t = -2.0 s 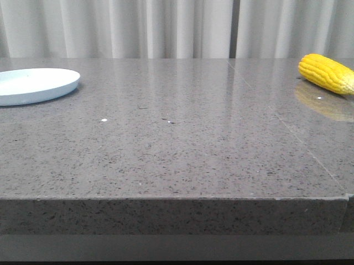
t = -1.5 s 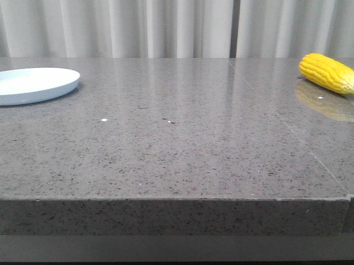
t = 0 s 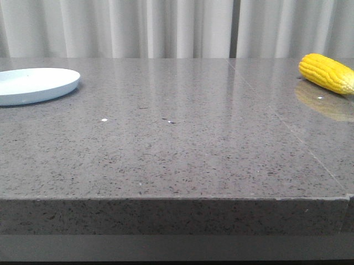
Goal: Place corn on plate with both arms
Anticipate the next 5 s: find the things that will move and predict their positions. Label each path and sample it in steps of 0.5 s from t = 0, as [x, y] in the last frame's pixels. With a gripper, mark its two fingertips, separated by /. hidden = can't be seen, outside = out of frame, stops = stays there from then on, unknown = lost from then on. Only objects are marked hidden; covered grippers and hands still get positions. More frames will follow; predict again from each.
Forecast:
light blue plate: [25, 87] [25, 87] [25, 87] [25, 87] [25, 87] [25, 87] [45, 86] [96, 84] [146, 83] [166, 87] [164, 95]

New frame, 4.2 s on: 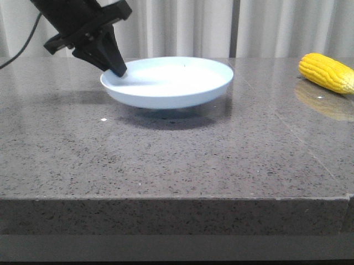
light blue plate: [167, 82] [165, 90] [164, 98] [163, 102] stops
right gripper: outside outside outside outside outside outside outside outside [327, 51]/[353, 48] [315, 74]/[352, 70] [317, 84]/[345, 76]

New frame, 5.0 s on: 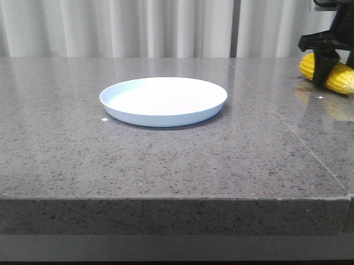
yellow corn cob: [328, 74] [310, 40] [282, 29] [236, 55] [191, 81] [181, 87] stops
right gripper: [318, 86]/[346, 78] [296, 52]/[324, 43] [264, 40]/[293, 30] [216, 61]/[248, 53] [168, 83]/[204, 75] outside outside outside outside outside outside

